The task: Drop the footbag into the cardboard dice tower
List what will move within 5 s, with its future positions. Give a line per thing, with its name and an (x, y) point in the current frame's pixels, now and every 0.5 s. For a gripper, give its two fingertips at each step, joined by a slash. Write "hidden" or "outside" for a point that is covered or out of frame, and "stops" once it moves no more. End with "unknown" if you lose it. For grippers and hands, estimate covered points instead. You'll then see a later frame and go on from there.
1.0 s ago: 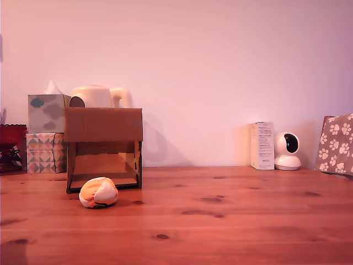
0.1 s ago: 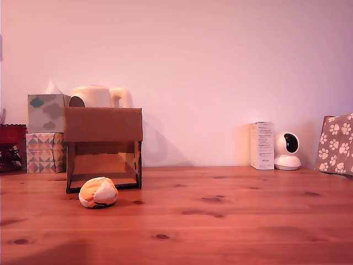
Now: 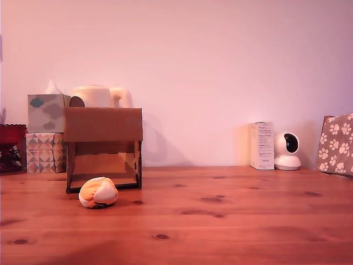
orange and white footbag: (98, 193) (98, 193) (98, 193) (98, 193) (98, 193) (98, 193) (93, 188) (83, 128) (84, 72) (97, 76) (107, 121)
gripper: outside outside (46, 132)/(47, 132) (67, 160)/(79, 156) (86, 167)/(115, 163) (94, 194)/(123, 193) (101, 194)/(109, 194) (85, 130)/(92, 128) (83, 59)/(90, 57) (106, 63)/(112, 62) (104, 97)/(110, 96)

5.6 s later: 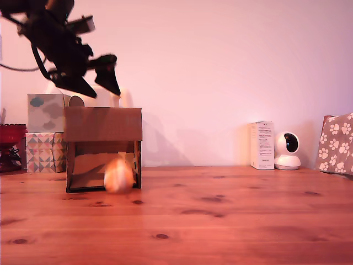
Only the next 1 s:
orange and white footbag: (119, 176) (118, 183) (118, 183)
gripper: (98, 96)/(120, 93) (104, 54)/(107, 53) (77, 47)/(77, 47)

